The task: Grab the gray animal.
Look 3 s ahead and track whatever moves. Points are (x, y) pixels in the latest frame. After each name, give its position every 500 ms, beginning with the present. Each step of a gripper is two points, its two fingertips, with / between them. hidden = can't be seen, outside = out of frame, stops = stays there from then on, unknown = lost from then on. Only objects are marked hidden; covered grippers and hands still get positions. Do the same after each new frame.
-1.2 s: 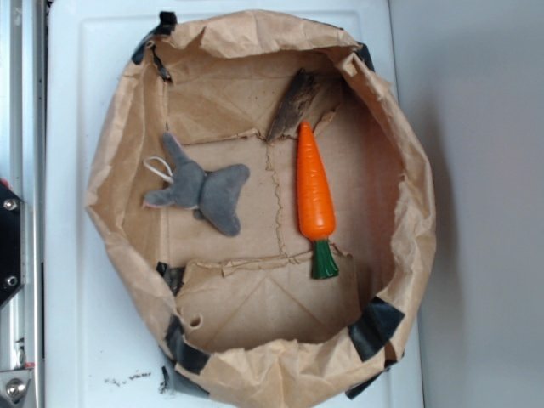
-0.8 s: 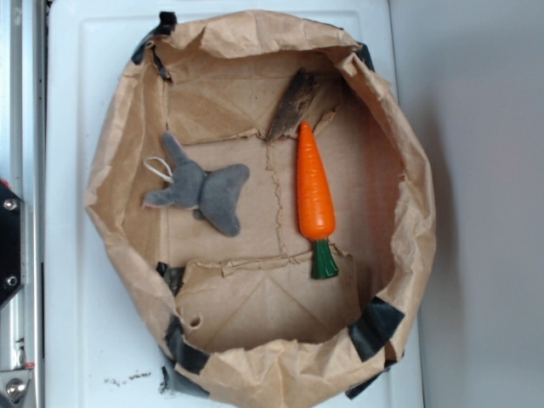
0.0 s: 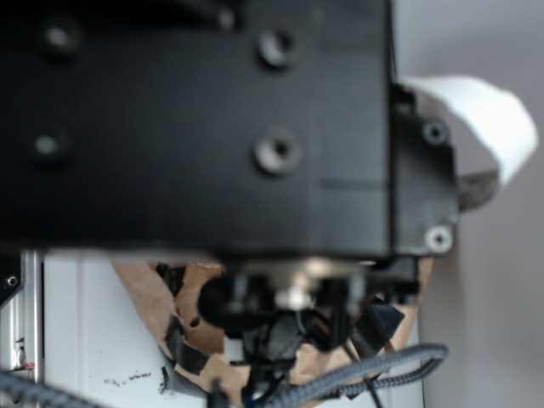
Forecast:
black robot gripper: (259, 140)/(255, 276) (263, 139)/(258, 273) (260, 137)/(254, 255) (232, 143)/(225, 238) (211, 174)/(206, 221) (204, 196)/(200, 225) (194, 200)/(192, 229)

